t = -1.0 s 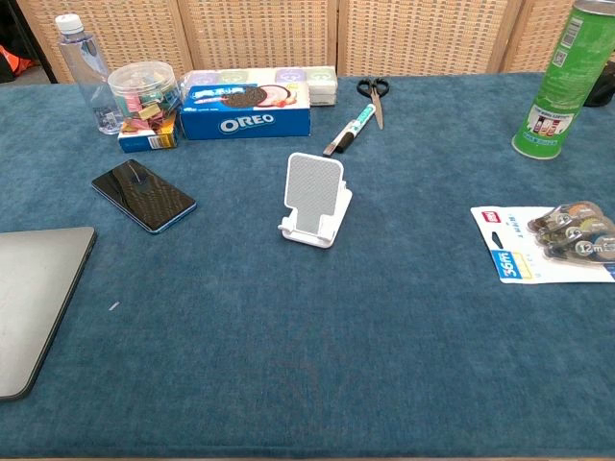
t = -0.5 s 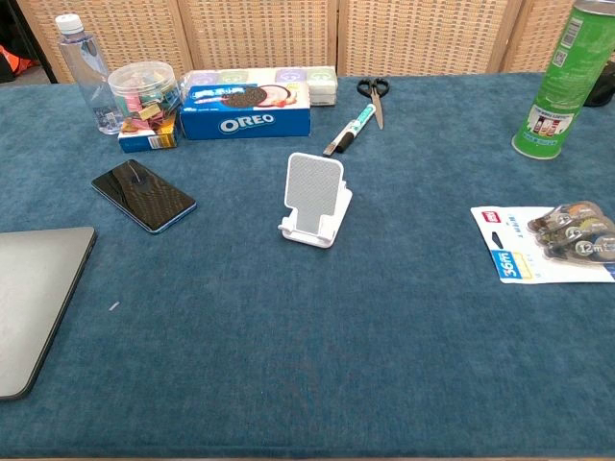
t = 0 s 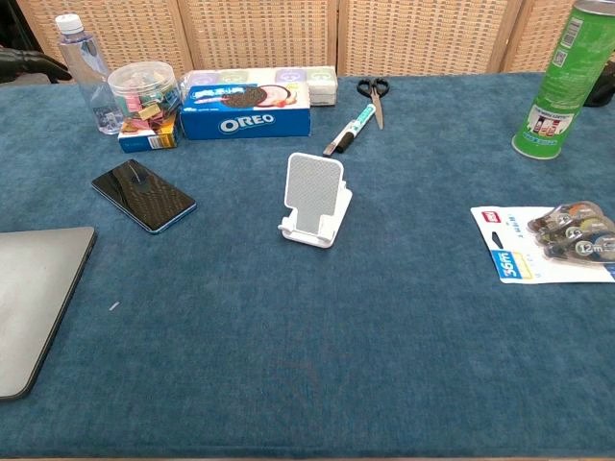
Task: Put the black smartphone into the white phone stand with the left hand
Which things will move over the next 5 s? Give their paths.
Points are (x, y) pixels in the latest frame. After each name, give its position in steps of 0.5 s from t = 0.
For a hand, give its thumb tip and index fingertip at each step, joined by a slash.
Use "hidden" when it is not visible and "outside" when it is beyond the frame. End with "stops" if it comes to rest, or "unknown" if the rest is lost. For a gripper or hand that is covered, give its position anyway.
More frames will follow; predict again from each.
black smartphone: (143, 196) (143, 196) (143, 196) (143, 196) (142, 197) (133, 197) (130, 156) (145, 73) (237, 71) (284, 104) (307, 119)
silver and black robot hand: (0, 146)/(71, 78) (82, 191)/(156, 118) (108, 214)/(181, 155) (118, 227)/(187, 177) (120, 230)/(180, 190) (119, 230)/(167, 195) (123, 193)/(165, 156) (127, 109)/(177, 67) (207, 88)/(267, 65) (253, 113)/(317, 99) (276, 126)/(340, 115)

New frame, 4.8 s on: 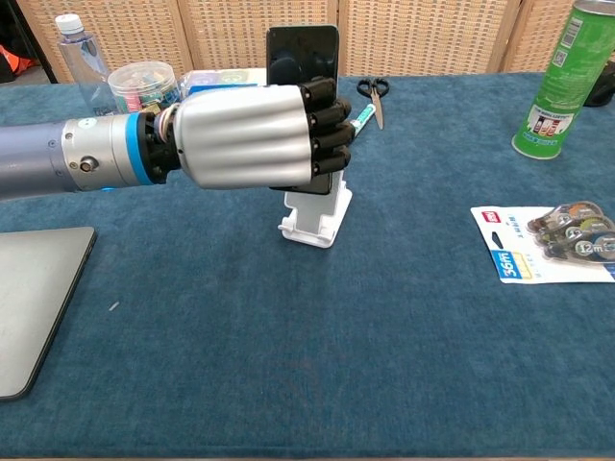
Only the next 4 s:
black smartphone: (302, 112) (314, 130) (323, 146) (320, 153) (319, 157) stops
silver and black robot hand: (271, 120)/(335, 109) (283, 136)/(348, 125) (293, 151)/(357, 140) (290, 159)/(355, 146) (286, 163)/(358, 139) (279, 158)/(352, 119) (237, 143)/(292, 58) (189, 127)/(219, 0) outside

